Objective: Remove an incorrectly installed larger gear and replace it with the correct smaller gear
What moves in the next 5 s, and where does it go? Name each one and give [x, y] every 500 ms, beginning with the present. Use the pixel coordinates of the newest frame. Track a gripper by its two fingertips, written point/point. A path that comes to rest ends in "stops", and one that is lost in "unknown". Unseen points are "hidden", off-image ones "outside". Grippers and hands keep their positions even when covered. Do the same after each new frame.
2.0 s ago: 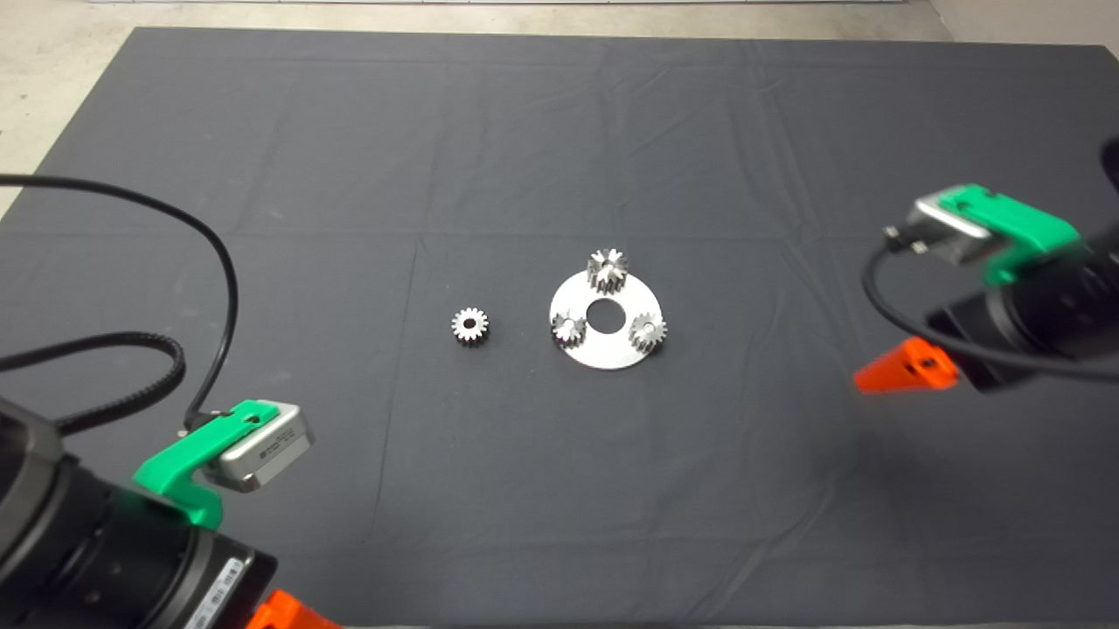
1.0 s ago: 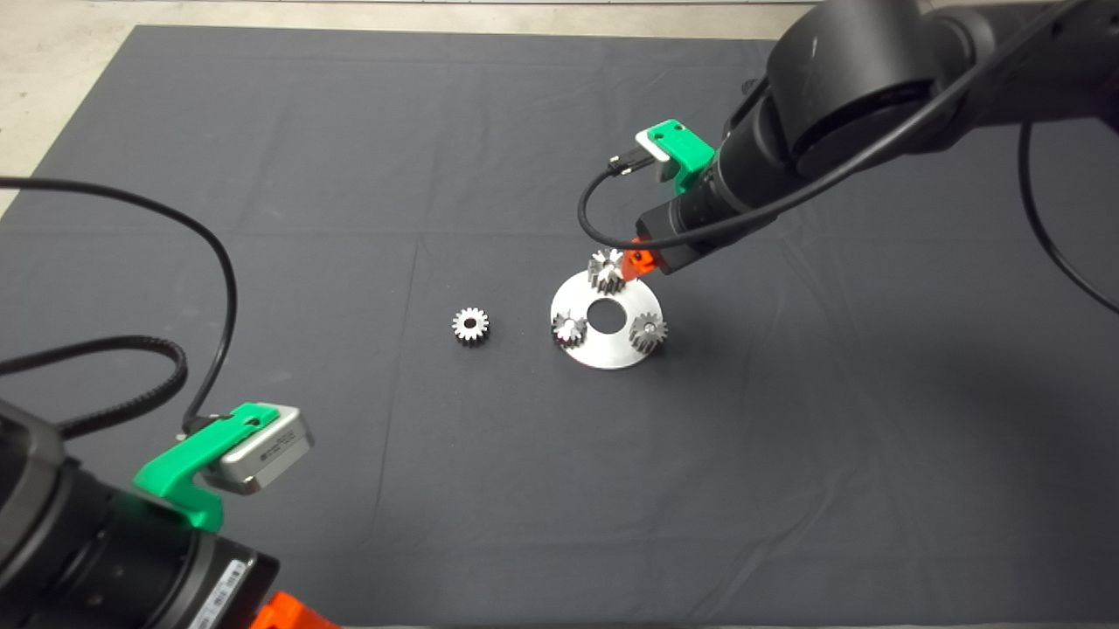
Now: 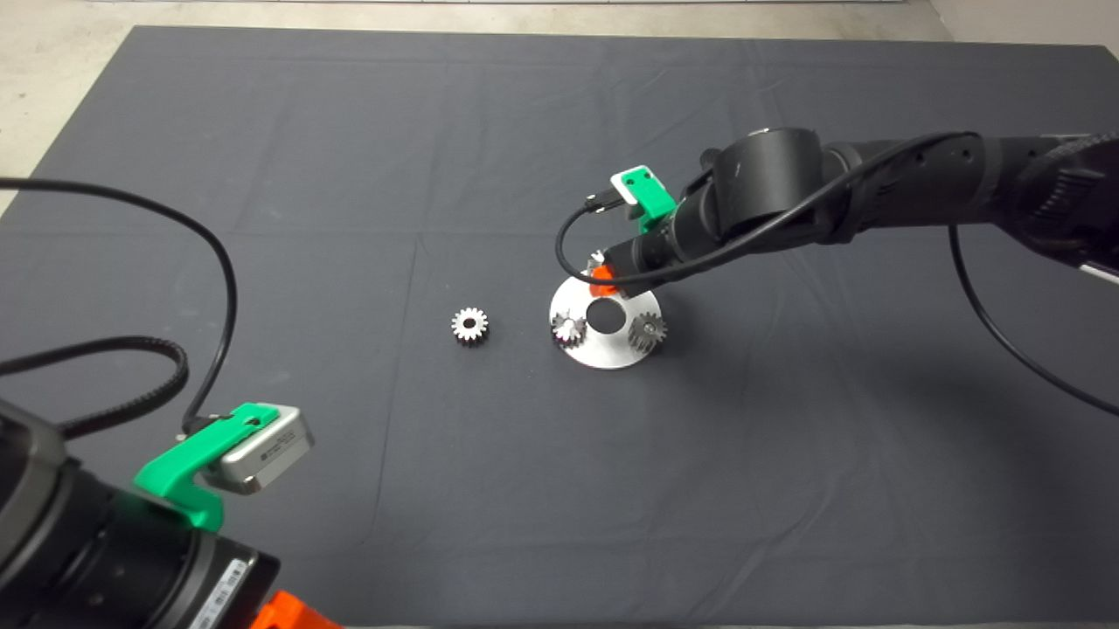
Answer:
robot's right gripper: [598, 288]/[664, 262] [585, 282]/[649, 257] [577, 274]/[640, 251] [585, 283]/[644, 261] [588, 281]/[640, 262] [592, 280]/[638, 263] [588, 277]/[628, 263] [588, 275]/[622, 263] [590, 274]/[621, 263] stops

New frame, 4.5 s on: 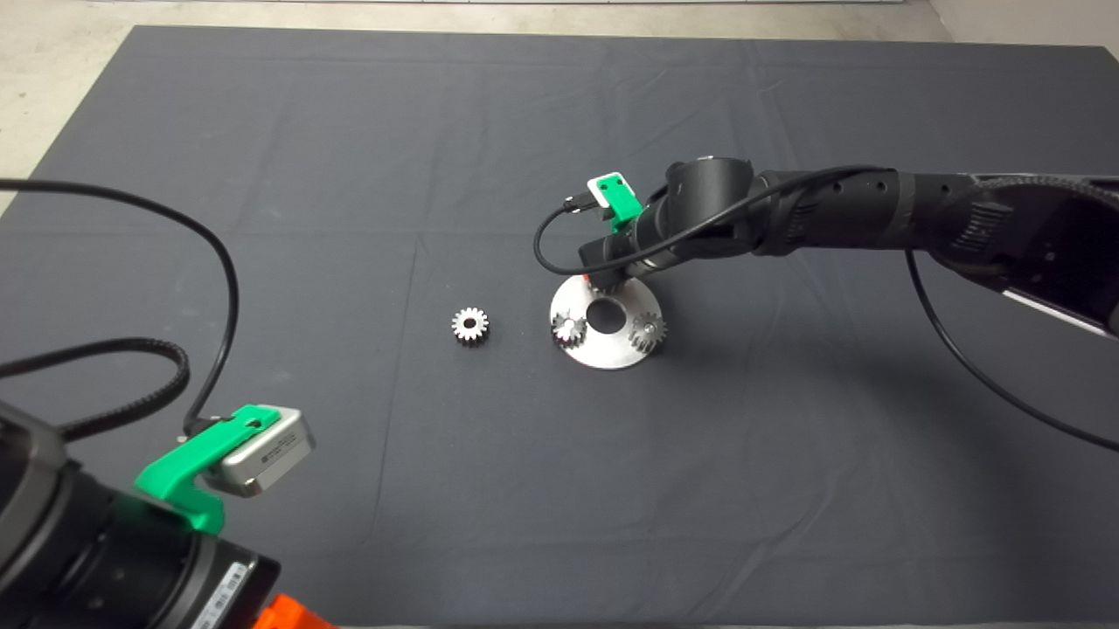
large metal bevel gear: [607, 269] [605, 267] [661, 263] [722, 258] [760, 277] [759, 317] [764, 316] [762, 316] [757, 322] stops
robot's right gripper: [591, 274]/[621, 263] [590, 267]/[620, 257] [586, 239]/[618, 228] [692, 240]/[727, 230] [749, 299]/[785, 293] [744, 314]/[781, 309] [751, 310]/[787, 306] [749, 307]/[785, 304] [744, 308]/[780, 305] [741, 304]/[784, 300] [760, 259]/[817, 247]

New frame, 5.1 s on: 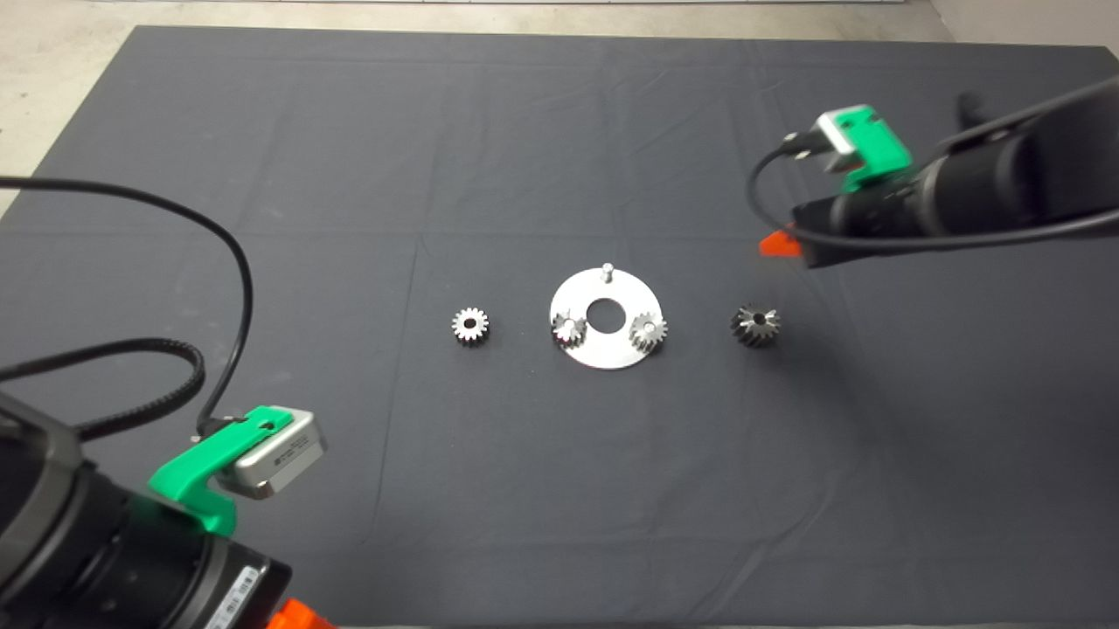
robot's left gripper: [255, 610]/outside [243, 603]/outside [308, 498]/[402, 543] [371, 397]/[463, 424] [390, 360]/[480, 382] [428, 360]/[513, 394] [427, 372]/[514, 394] [446, 364]/[530, 381] [445, 335]/[527, 350] [428, 330]/[506, 338] [427, 334]/[504, 340]
robot's right gripper: [778, 247]/[838, 234] [859, 346]/[937, 324] [932, 418]/[1025, 383] [932, 426]/[1032, 387] [935, 418]/[1036, 379] [949, 396]/[1054, 359] [961, 389]/[1069, 354] [961, 387]/[1070, 352] [962, 387]/[1070, 352] [978, 357]/[1092, 321] [985, 346]/[1102, 310]

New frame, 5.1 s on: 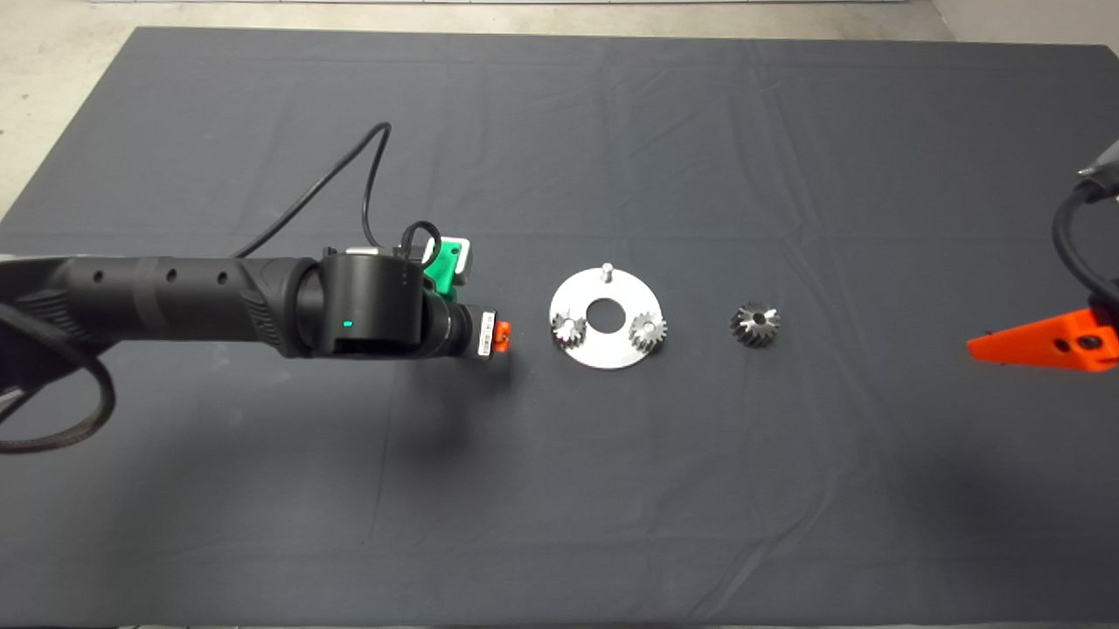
robot's left gripper: [427, 331]/[503, 336] [441, 335]/[515, 340] [442, 334]/[514, 340] [441, 324]/[511, 328] [445, 322]/[505, 327] [447, 323]/[502, 327] [454, 327]/[502, 331] [464, 321]/[504, 324] stops

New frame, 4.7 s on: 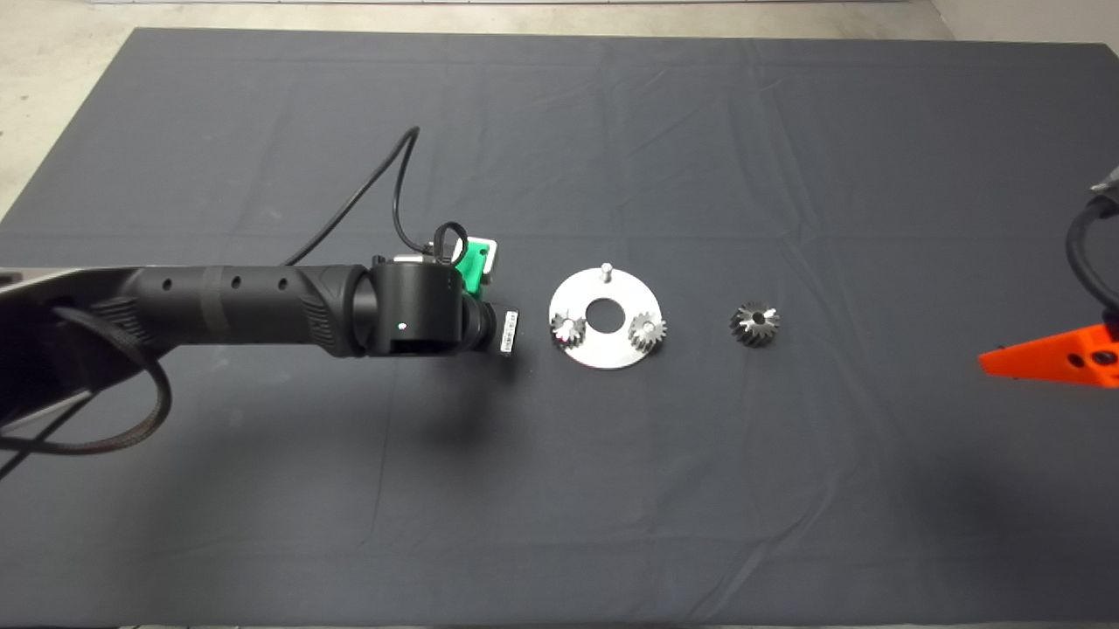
robot's left gripper: [465, 325]/[503, 330] [466, 329]/[497, 333] [469, 329]/[496, 334] [471, 330]/[495, 335] [473, 312]/[495, 317] [515, 264]/[539, 270] [581, 262]/[604, 267] [585, 243]/[608, 247] [600, 240]/[621, 246] [604, 250]/[625, 257] [605, 261]/[625, 268]

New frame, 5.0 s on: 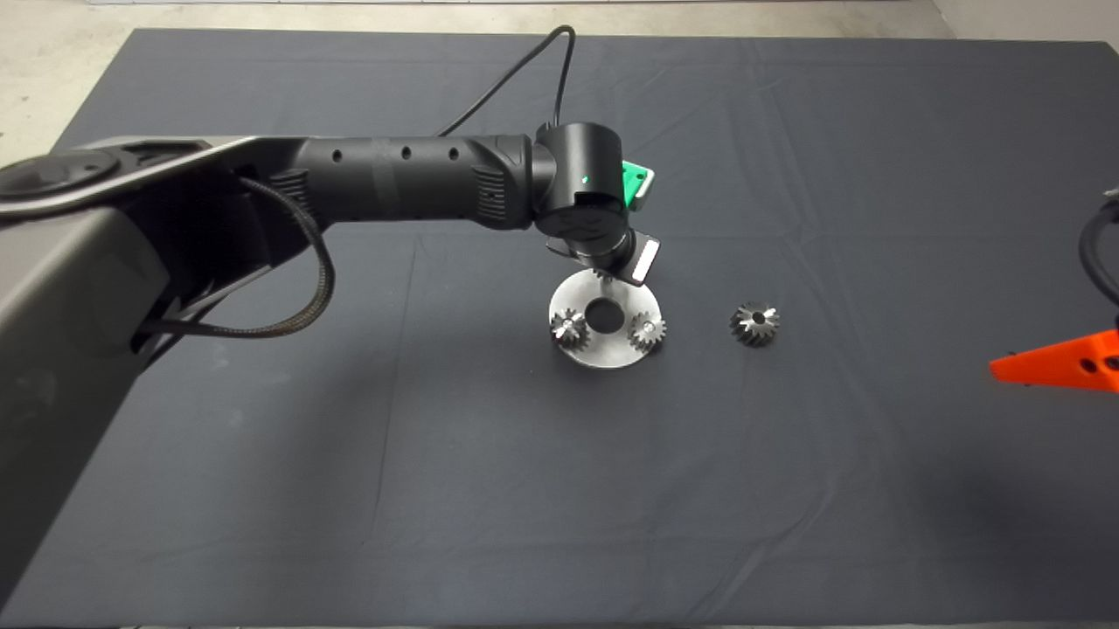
robot's left gripper: [605, 261]/[625, 268] [605, 257]/[626, 265] [599, 249]/[618, 256] [599, 249]/[619, 256] [600, 254]/[620, 261] [601, 260]/[621, 267] [604, 266]/[624, 272] [604, 265]/[624, 272] [603, 265]/[626, 272] [600, 261]/[628, 270] [568, 182]/[611, 197]

